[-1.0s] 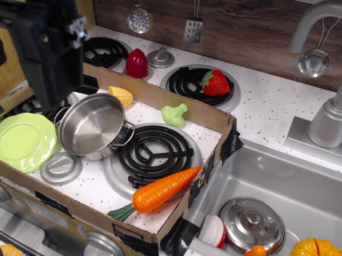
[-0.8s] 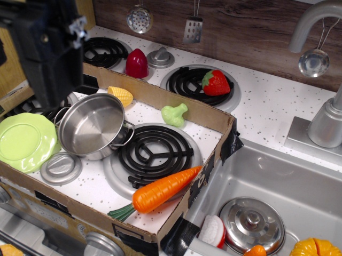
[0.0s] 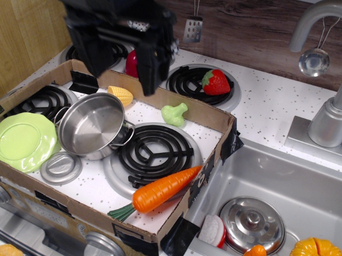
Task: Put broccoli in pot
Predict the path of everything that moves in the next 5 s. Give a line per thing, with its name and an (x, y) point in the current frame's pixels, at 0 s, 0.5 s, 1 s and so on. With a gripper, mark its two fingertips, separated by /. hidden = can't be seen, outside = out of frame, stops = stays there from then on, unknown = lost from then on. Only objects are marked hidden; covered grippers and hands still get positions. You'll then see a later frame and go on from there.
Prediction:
light green toy broccoli: (174, 115) (174, 115) (174, 115) (174, 115) (174, 115) (175, 115) (176, 115) (170, 85) (145, 87) (103, 94) (85, 105)
black robot gripper: (96, 76)/(148, 95) (117, 95)/(161, 110) (136, 113)/(172, 125) (141, 114)/(177, 125) (153, 109)/(185, 120) (158, 115)/(188, 125) (162, 122)/(189, 130) (155, 92)/(185, 103) (129, 94)/(161, 108) (88, 102)/(119, 113) (74, 110)/(99, 122)

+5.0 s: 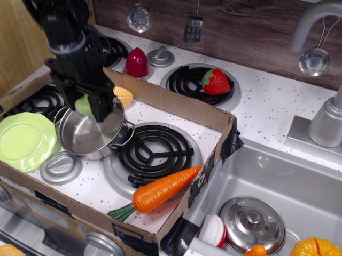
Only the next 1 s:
light green toy broccoli: (85, 105) (83, 127) (82, 141)
black robot gripper: (74, 110)/(99, 122) (74, 104)/(102, 117) (76, 102)/(107, 116)

